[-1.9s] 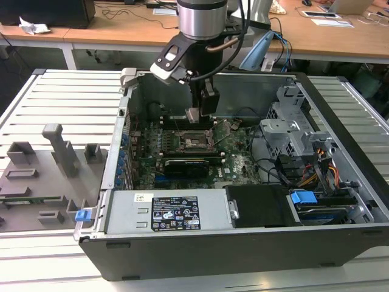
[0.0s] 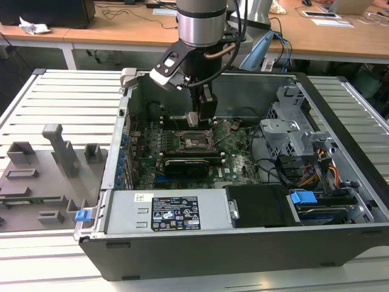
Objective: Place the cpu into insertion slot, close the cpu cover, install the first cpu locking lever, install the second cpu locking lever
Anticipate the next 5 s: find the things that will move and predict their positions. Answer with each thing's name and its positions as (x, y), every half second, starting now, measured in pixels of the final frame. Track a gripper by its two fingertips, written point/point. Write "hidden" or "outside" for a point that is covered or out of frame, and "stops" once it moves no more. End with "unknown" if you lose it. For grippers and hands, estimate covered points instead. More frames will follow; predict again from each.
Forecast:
silver CPU chip: (193, 119) (193, 120) (192, 121) (192, 122) (192, 123) (192, 125) (192, 127) (191, 130) (191, 133) stops
gripper: (202, 134)/(197, 120) (202, 135)/(197, 121) (201, 135)/(197, 122) (201, 136)/(197, 123) (201, 137)/(197, 123) (201, 138)/(196, 125) (200, 141)/(195, 128) (199, 146)/(196, 132) (199, 148)/(196, 134) (198, 150)/(196, 136) (198, 152)/(196, 138)

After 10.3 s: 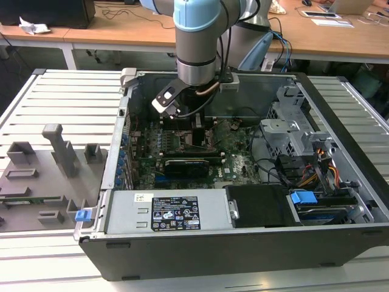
gripper: (196, 151)/(195, 137) (196, 149)/(195, 138) (196, 146)/(195, 142) (195, 143)/(195, 143) (196, 143)/(195, 142) (196, 142)/(196, 142) (196, 141)/(196, 140) (196, 140)/(196, 140) (196, 139)/(196, 139) stops

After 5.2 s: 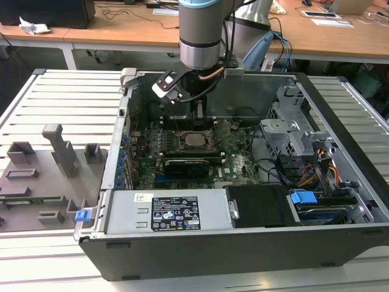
gripper: (196, 136)/(196, 136) (197, 133)/(196, 133) (196, 133)/(196, 133) (197, 134)/(196, 134) (197, 132)/(197, 131) (200, 131)/(200, 131) (201, 127)/(201, 126) (204, 127)/(204, 126) (207, 127)/(207, 126) (209, 126)/(209, 126) (212, 126)/(212, 126)

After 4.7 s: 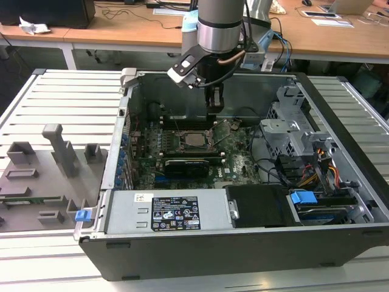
gripper: (210, 126)/(210, 126) (214, 126)/(214, 126) (217, 126)/(217, 126) (220, 126)/(220, 126) (222, 126)/(222, 126) (225, 126)/(225, 126) (229, 126)/(229, 126) (232, 127)/(232, 126) (235, 130)/(235, 130) (236, 131)/(236, 131) (236, 133)/(236, 133)

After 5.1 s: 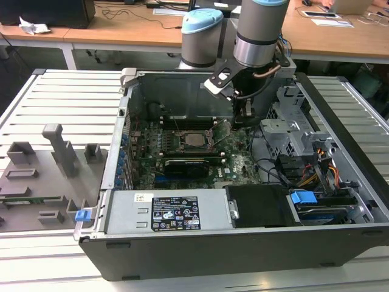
gripper: (236, 133)/(236, 133) (234, 133)/(234, 133) (232, 133)/(232, 133) (230, 133)/(230, 133) (229, 133)/(229, 133) (229, 133)/(229, 133) (228, 133)/(228, 133) stops

